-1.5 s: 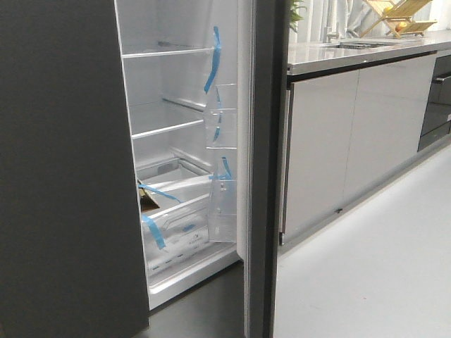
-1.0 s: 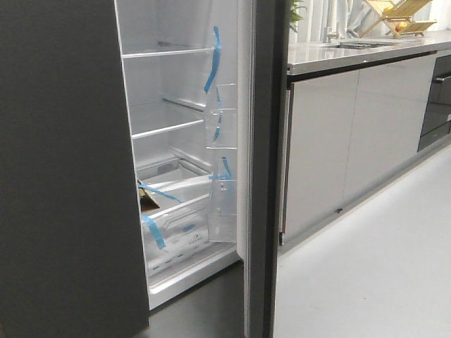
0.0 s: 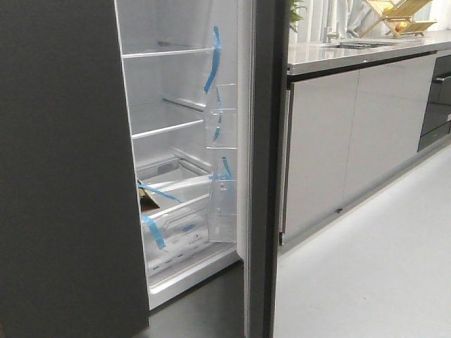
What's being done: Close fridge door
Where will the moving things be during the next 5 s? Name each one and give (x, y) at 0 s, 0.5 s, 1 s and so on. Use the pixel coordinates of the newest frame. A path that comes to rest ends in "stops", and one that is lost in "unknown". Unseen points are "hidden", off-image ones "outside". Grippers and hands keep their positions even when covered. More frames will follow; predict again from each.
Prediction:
dark gray fridge door: (256, 162) (268, 167) (280, 173) (300, 173) (323, 173) (334, 176) stops

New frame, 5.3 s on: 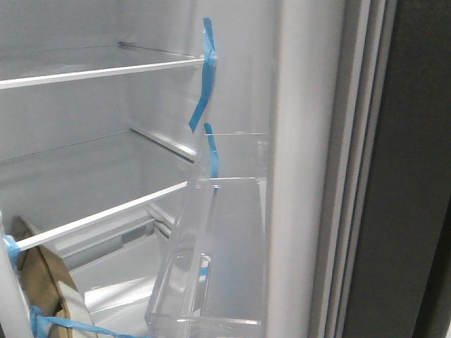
dark gray fridge door: (337, 176) (337, 176) (337, 176) (326, 176) (272, 172) (196, 167) (167, 166) (157, 166) (152, 166) (146, 166) (145, 166)

